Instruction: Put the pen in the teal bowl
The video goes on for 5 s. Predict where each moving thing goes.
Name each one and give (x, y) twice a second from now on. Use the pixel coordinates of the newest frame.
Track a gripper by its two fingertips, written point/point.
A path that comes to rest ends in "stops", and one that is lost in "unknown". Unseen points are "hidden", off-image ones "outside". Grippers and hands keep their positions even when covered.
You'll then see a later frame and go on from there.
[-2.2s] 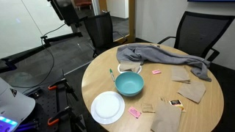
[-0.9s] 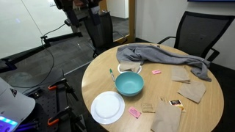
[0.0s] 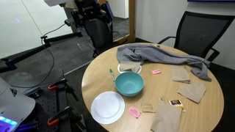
gripper: (109, 32)/(91, 34) (108, 38)/(92, 41) (109, 47)/(94, 51) (112, 56)/(99, 60) (115, 63)/(103, 67) (115, 66)/(104, 70) (116, 67)/(104, 71) (116, 71)/(104, 74) (116, 72)/(107, 75) (115, 74)/(108, 76) (112, 76)/(111, 76)

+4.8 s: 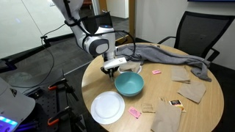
green-capped marker pen: (112, 75) (113, 74) (116, 68) (119, 65) (121, 71) (123, 78) (127, 82) (131, 85) stops
gripper: (113, 76)/(110, 76) (113, 75)/(111, 75) (118, 68)/(116, 69) (121, 64)/(119, 65) (127, 72)/(124, 72) (125, 78)/(123, 78) (126, 81)/(123, 81) (131, 79)/(120, 79) (135, 75)/(121, 75) (135, 66)/(120, 68) (129, 55)/(114, 59)

